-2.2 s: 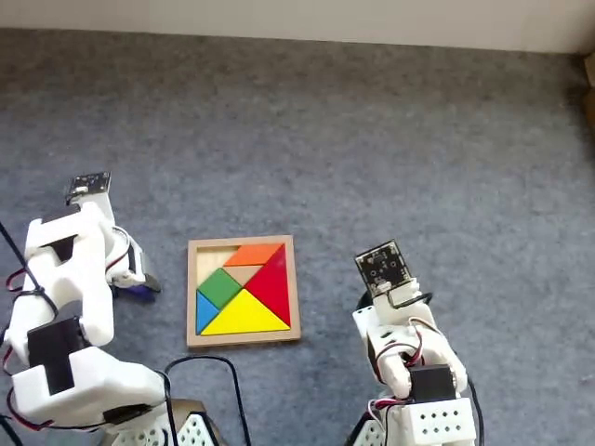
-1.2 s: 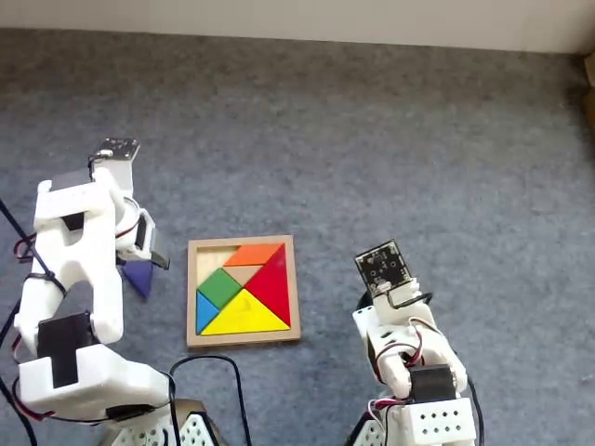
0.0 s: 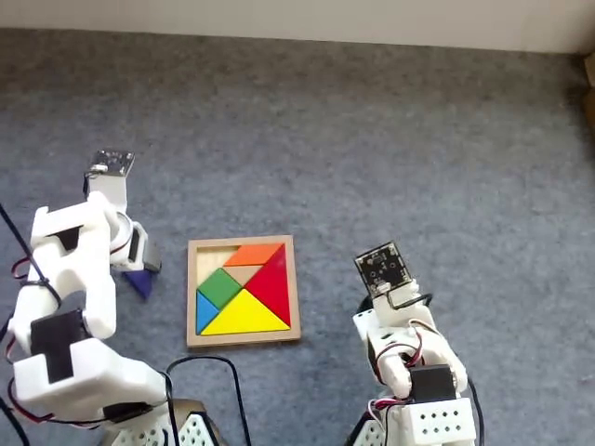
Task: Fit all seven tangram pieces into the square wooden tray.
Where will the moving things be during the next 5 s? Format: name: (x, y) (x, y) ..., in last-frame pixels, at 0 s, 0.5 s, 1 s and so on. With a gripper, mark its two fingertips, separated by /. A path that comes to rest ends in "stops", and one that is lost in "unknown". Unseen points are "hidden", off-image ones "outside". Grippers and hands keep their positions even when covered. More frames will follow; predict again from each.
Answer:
left gripper: (114, 268)/(159, 270) (115, 266)/(159, 269) (120, 263)/(152, 265) (119, 269)/(151, 271) (114, 280)/(153, 282) (115, 285)/(154, 288) (113, 279)/(155, 280) (105, 270)/(158, 269) (110, 263)/(156, 266) (114, 259)/(143, 262) (102, 274)/(157, 273)

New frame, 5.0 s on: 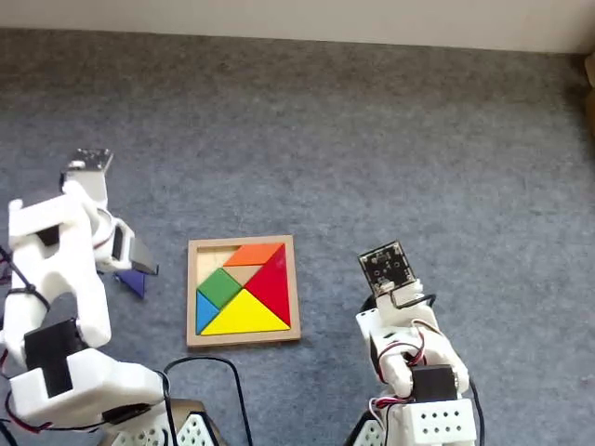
purple triangle tangram piece: (135, 271) (135, 271) (137, 261) (166, 253) (185, 252) (187, 252) (189, 252) (190, 252) (190, 252) (197, 256) (204, 261)
left gripper: (102, 274)/(157, 273) (114, 275)/(154, 276) (121, 264)/(153, 268) (152, 255)/(178, 265) (171, 250)/(195, 263) (171, 244)/(196, 256) (171, 238)/(196, 250) (162, 232)/(185, 242) (153, 232)/(171, 240) (173, 244)/(188, 253) (191, 252)/(204, 262)

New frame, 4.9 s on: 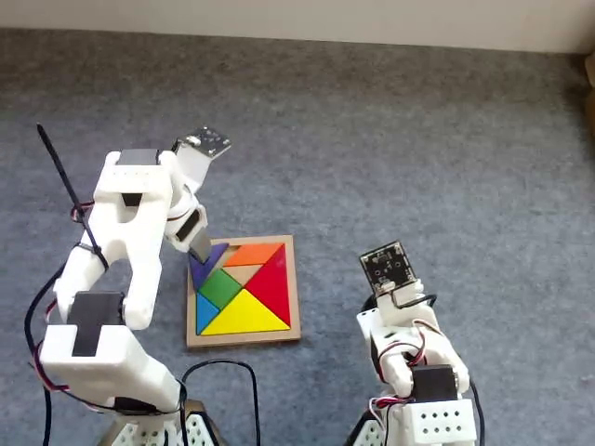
left gripper: (191, 253)/(204, 262) (192, 251)/(206, 260) (192, 250)/(208, 258) (193, 248)/(210, 256) (191, 253)/(202, 259) (193, 251)/(204, 255) (180, 275)/(190, 279) (170, 292)/(180, 295) (162, 305)/(172, 308) (167, 313)/(178, 316) (165, 319)/(175, 321)

